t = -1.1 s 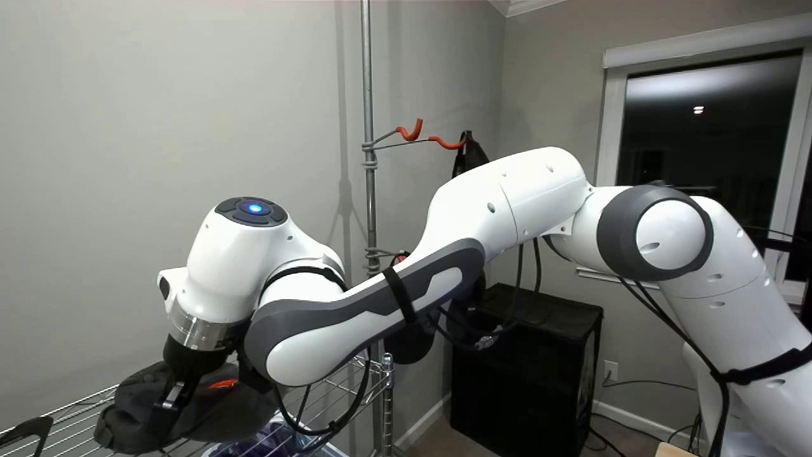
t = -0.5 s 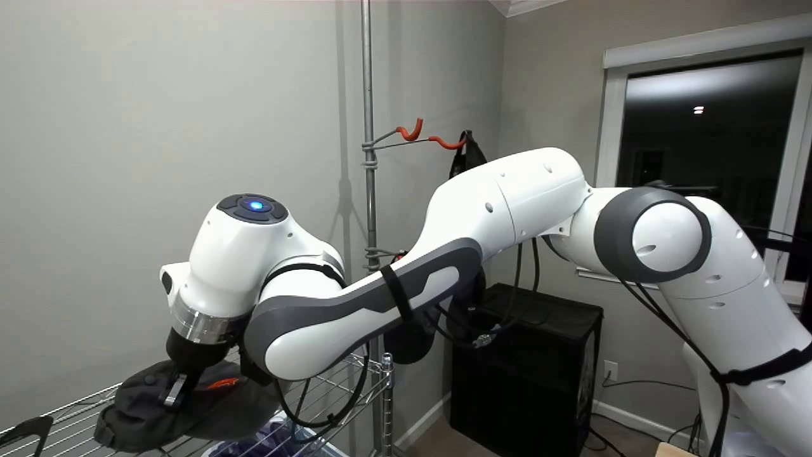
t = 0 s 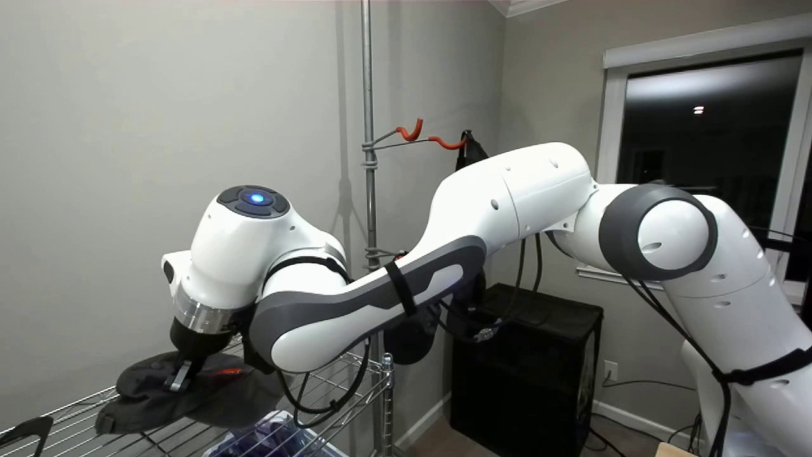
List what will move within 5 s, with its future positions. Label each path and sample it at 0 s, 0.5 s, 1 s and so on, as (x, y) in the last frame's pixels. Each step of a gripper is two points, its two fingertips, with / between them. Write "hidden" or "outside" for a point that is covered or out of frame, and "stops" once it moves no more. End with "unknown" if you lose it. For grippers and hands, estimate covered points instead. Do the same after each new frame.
dark cap with red logo: (189, 394) (230, 318) (268, 248) (298, 184) (331, 124) (371, 87) (413, 68) (433, 65) (436, 65) (430, 75) (425, 104)
gripper: (183, 382)/(182, 384) (225, 281)/(224, 282) (259, 229)/(258, 230) (293, 157)/(293, 159) (330, 91)/(329, 92) (369, 58)/(369, 60) (413, 30)/(413, 32) (433, 53)/(433, 55) (424, 56)/(423, 57) (419, 81)/(418, 82) (403, 119)/(403, 120)

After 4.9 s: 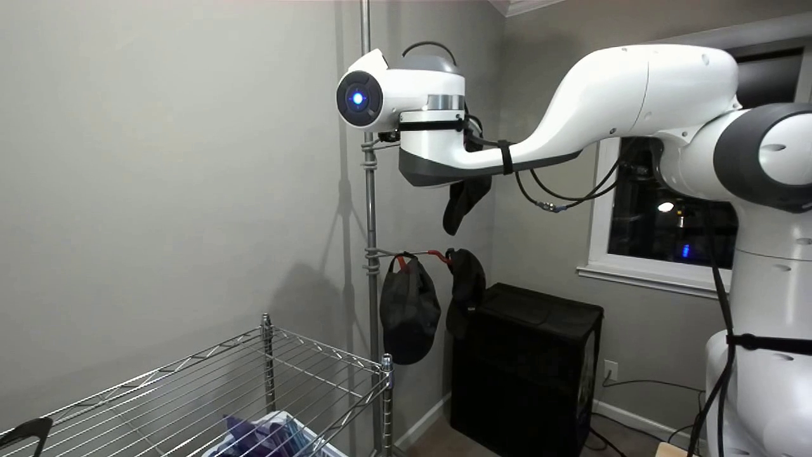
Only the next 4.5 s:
dark cap with red logo: (422, 96) (431, 125) (440, 154) (425, 167) (406, 172) (420, 179) (416, 176) stops
gripper: (408, 108)/(408, 109) (399, 140)/(398, 142) (415, 158)/(414, 159) (418, 161)/(418, 164) (414, 156)/(408, 176) (383, 169)/(371, 202) (382, 189)/(369, 222) (398, 214)/(386, 247) (423, 242)/(408, 274) (433, 267)/(417, 299)

